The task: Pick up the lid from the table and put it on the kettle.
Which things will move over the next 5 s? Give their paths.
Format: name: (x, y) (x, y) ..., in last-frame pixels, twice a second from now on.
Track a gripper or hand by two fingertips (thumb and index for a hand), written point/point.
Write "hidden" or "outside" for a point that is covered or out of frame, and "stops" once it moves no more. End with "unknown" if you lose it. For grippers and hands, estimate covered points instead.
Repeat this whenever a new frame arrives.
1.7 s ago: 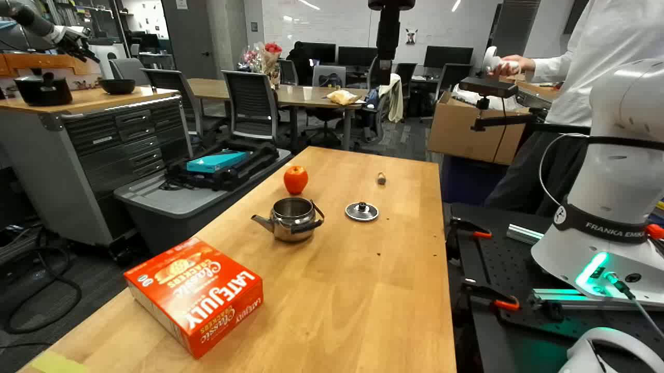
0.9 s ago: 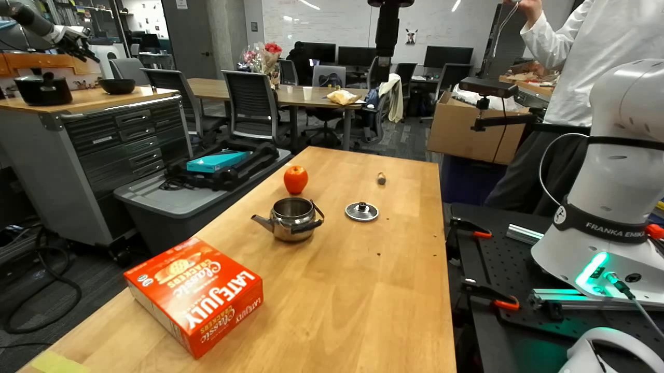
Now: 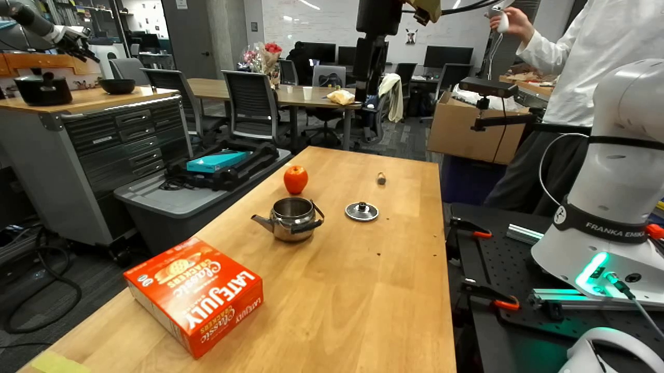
white VR controller: (499, 15) (502, 29) (501, 46) (500, 62) (503, 70) (506, 77) (505, 84) (504, 89) (503, 90) (502, 86) (502, 73)
human hand on the left: (501, 9)/(490, 21) (503, 30)/(492, 40) (503, 47)/(491, 57) (502, 64)/(490, 73) (505, 73)/(496, 83) (508, 79)/(500, 89) (507, 85)/(498, 96) (505, 91)/(495, 101) (504, 91)/(492, 102) (503, 87)/(492, 97) (503, 74)/(491, 84)
gripper: (371, 95)/(361, 102) (369, 111)/(357, 119) (368, 133)/(355, 142) (363, 151)/(349, 161) (364, 167)/(350, 178) (370, 177)/(357, 189) (373, 183)/(359, 195) (372, 190)/(360, 204) (369, 194)/(358, 206) (366, 201)/(362, 205) (366, 199)/(363, 204)

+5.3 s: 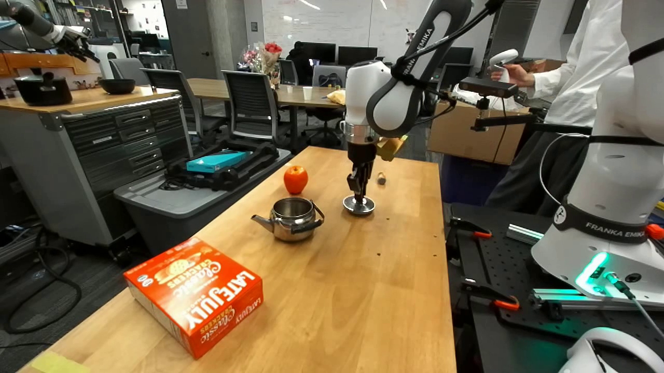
round metal lid with black knob: (359, 204) (350, 190) (341, 176) (322, 166) (306, 172) (296, 182) (292, 187) (291, 192) (292, 198) (294, 205) (293, 206)
white VR controller: (502, 64) (495, 51) (479, 35) (464, 37) (453, 46) (447, 51) (448, 53) (451, 56) (454, 60) stops
human hand on the left: (503, 65)/(491, 75) (498, 52)/(486, 62) (485, 37)/(474, 48) (466, 39)/(453, 49) (456, 47)/(443, 57) (450, 53)/(438, 62) (452, 55)/(438, 64) (454, 59)/(441, 67) (457, 62)/(444, 71) (459, 66)/(447, 75) (457, 67)/(444, 77)
human hand on the right: outside outside outside (587, 81)/(590, 88) (581, 80)/(584, 88) (575, 80)/(578, 87) (572, 80)/(575, 87) outside outside outside outside
gripper: (362, 195)/(358, 200) (354, 181)/(350, 186) (345, 166)/(341, 170) (324, 152)/(321, 157) (309, 161)/(306, 166) (297, 170)/(294, 176) (294, 175)/(291, 181) (292, 176)/(289, 182) (296, 181)/(293, 187) (296, 192)/(293, 198) (294, 193)/(291, 199)

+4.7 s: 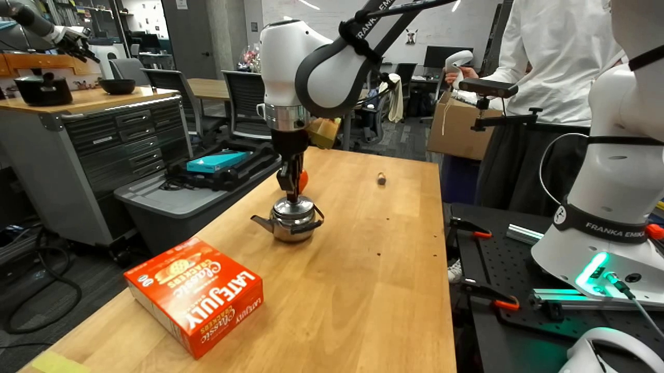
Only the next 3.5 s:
white VR controller: (457, 63) (453, 65) (452, 67) (456, 51) (472, 24) (480, 18) stops
human hand on the left: (459, 67)/(446, 77) (455, 67)/(443, 77) (454, 68)/(442, 79) (459, 52)/(445, 62) (475, 27)/(461, 36) (484, 20)/(468, 31) (490, 15)/(474, 26) (485, 15)/(469, 25)
human hand on the right: outside outside outside (588, 80)/(591, 86) (583, 82)/(587, 88) (582, 81)/(586, 89) (579, 81)/(583, 89) (560, 79)/(566, 87)
gripper: (295, 193)/(292, 199) (293, 194)/(290, 199) (292, 194)/(289, 200) (293, 186)/(285, 202) (286, 171)/(277, 190) (293, 153)/(285, 171) (306, 137)/(297, 152) (316, 123)/(308, 137)

